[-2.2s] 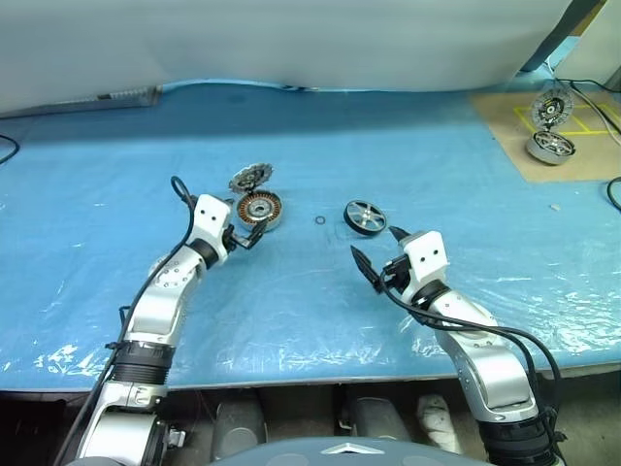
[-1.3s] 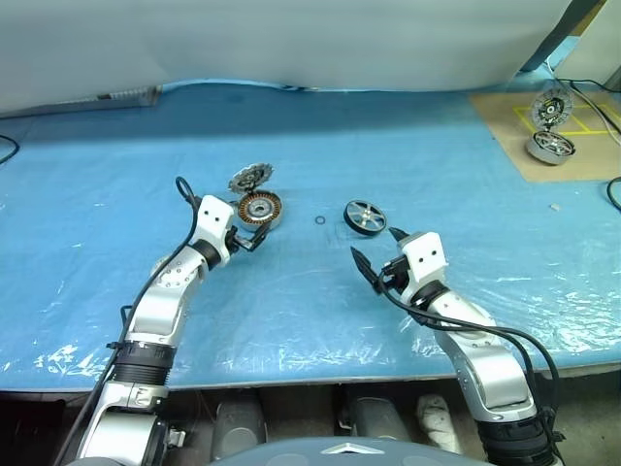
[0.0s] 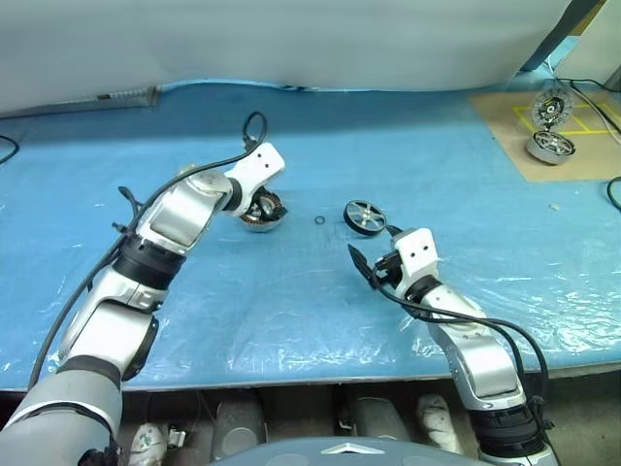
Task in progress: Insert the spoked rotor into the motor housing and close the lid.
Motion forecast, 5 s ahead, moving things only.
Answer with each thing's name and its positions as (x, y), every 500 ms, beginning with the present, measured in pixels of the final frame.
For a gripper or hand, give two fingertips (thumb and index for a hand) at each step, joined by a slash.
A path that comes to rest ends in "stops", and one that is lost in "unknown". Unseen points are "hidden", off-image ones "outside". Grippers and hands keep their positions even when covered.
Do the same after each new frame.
motor housing with copper coils: (260, 211) (260, 211) (260, 211) (260, 211) (260, 211) (261, 211) (263, 218) (270, 237) (273, 248) stops
round grey housing lid: hidden hidden (250, 178) (250, 178) (250, 178) (253, 179) hidden (269, 211) hidden (268, 211) (268, 211)
left gripper: (260, 190)/(285, 211) (264, 195)/(268, 224) (265, 200)/(258, 229) (268, 201)/(265, 230) (267, 199)/(264, 227) (266, 205)/(262, 228) (268, 216)/(265, 234) (273, 236)/(270, 254) (276, 238)/(282, 265) (277, 238)/(295, 277) (254, 239)/(279, 268)
right gripper: (347, 244)/(385, 225) (345, 243)/(383, 224) (343, 243)/(381, 224) (341, 245)/(379, 226) (340, 246)/(377, 227) (340, 247)/(377, 227) (340, 247)/(378, 228) (338, 250)/(376, 232) (337, 252)/(374, 234) (338, 253)/(374, 234) (333, 240)/(369, 222)

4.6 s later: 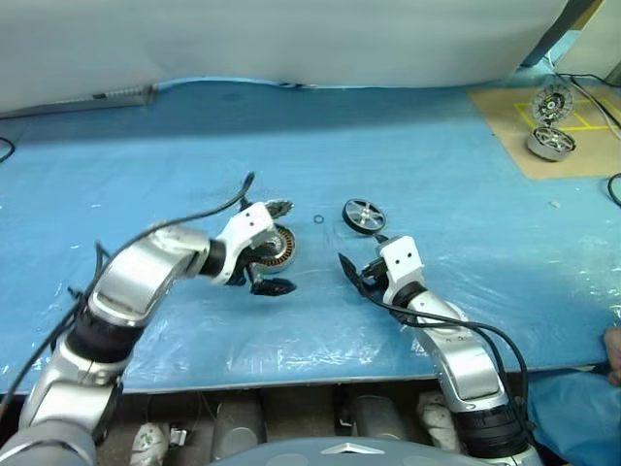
small black ring washer: (320, 220) (320, 220) (320, 220) hidden hidden hidden hidden hidden hidden (271, 245) (270, 244)
left gripper: (279, 249)/(296, 286) (248, 237)/(275, 263) (238, 230)/(268, 254) (238, 230)/(269, 255) (234, 240)/(265, 263) (230, 247)/(261, 269) (230, 245)/(261, 267) (232, 247)/(263, 269) stops
right gripper: (339, 253)/(375, 234) (331, 237)/(367, 219) (307, 222)/(335, 209) (310, 222)/(325, 214) (313, 222)/(321, 217) (313, 219)/(317, 216) (301, 225)/(305, 222) (277, 239)/(281, 236) (268, 244)/(271, 241) stops

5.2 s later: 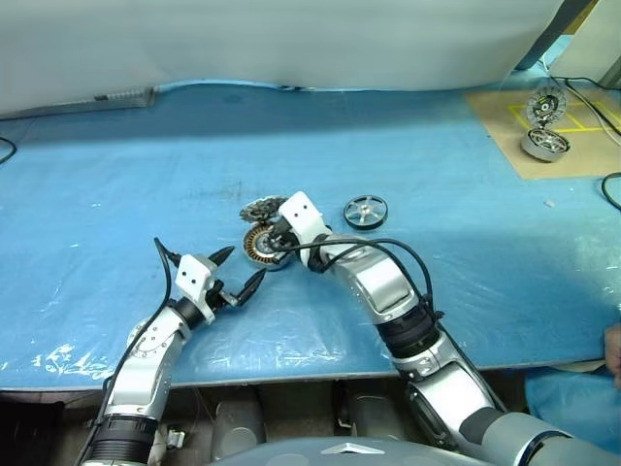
spoked metal rotor: (366, 213) (366, 213) (366, 213) (366, 213) (366, 213) (366, 213) (366, 213) (366, 213) (366, 213) hidden (347, 215)
right gripper: (269, 244)/(272, 241) (266, 245)/(269, 242) (263, 245)/(266, 243) (262, 248)/(265, 245) (263, 250)/(266, 247) (265, 250)/(267, 247) (263, 246)/(266, 243) (264, 250)/(267, 247) (266, 243)/(269, 240) (316, 230)/(319, 226) (351, 217)/(361, 206)
human hand: (615, 381)/(619, 387) (615, 382)/(619, 388) (615, 382)/(619, 388) (614, 382)/(619, 387) (614, 382)/(619, 387) (615, 382)/(619, 388) (614, 382)/(619, 388) (614, 382)/(619, 388) (615, 383)/(619, 389) (614, 380)/(619, 386) (516, 316)/(516, 319)

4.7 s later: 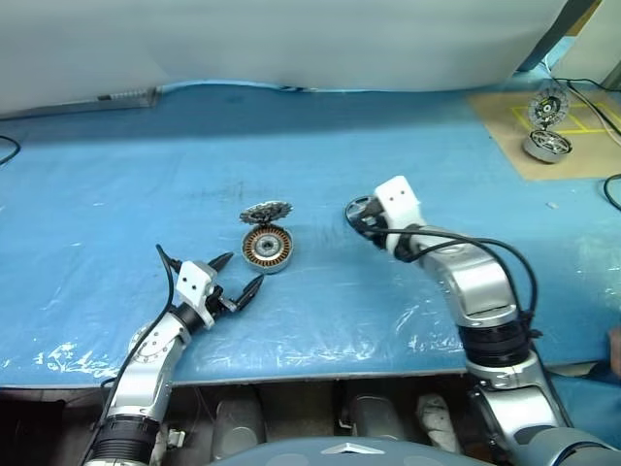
spoked metal rotor: (366, 213) (334, 217) (308, 220) (309, 218) (311, 218) (310, 221) (311, 221) (319, 231) (311, 239) (292, 238) (273, 238)
right gripper: (350, 221)/(357, 214) (352, 214)/(364, 202) (347, 210)/(363, 194) (316, 217)/(332, 201) (298, 221)/(313, 207) (302, 226)/(312, 215) (307, 228)/(312, 219) (315, 236)/(320, 230) (308, 244)/(312, 237) (288, 244)/(293, 237) (269, 245)/(274, 238)
human hand: (615, 373)/(619, 380) (449, 278)/(448, 279) (345, 201)/(338, 196) (430, 197)/(422, 189) outside outside outside outside outside outside outside

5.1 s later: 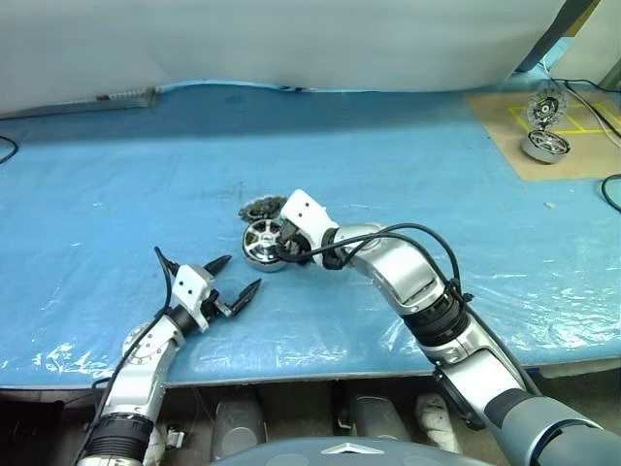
round grey housing lid: (264, 209) (264, 209) (264, 210) (264, 210) (264, 210) (264, 210) (263, 210) (262, 215) (262, 226) (264, 239) (265, 239)
right gripper: (269, 249)/(277, 235) (274, 243)/(281, 234) (278, 240)/(283, 235) (278, 239)/(282, 236) (275, 240)/(279, 237) (302, 227)/(305, 224) (306, 191)/(309, 188) (270, 189)/(273, 186) (243, 216)/(245, 212) (239, 237)/(242, 233) (243, 221)/(247, 217)

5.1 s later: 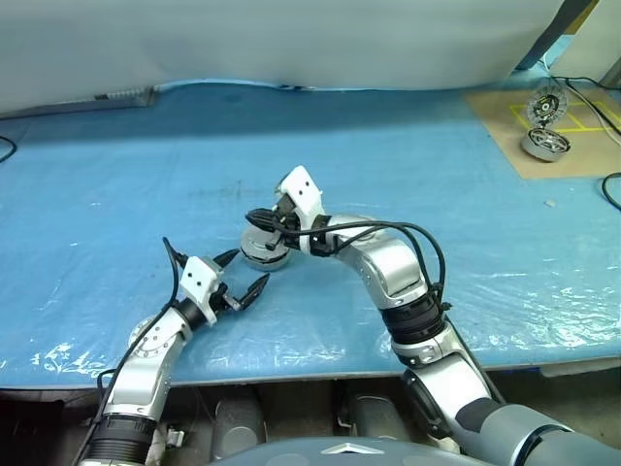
left gripper: (240, 249)/(270, 273) (243, 248)/(272, 272) (240, 251)/(270, 275) (238, 255)/(268, 278) (234, 248)/(256, 266) (228, 235)/(236, 242) (233, 227)/(234, 230) (242, 233)/(243, 237) (249, 236)/(249, 240) stops
right gripper: (244, 217)/(248, 213) (244, 248)/(272, 229) (248, 248)/(274, 231) (252, 249)/(276, 233) (252, 249)/(275, 233) (252, 249)/(275, 233) (251, 249)/(274, 233) (251, 249)/(274, 233) (255, 250)/(280, 233) (265, 240)/(293, 231) (279, 238)/(288, 234)

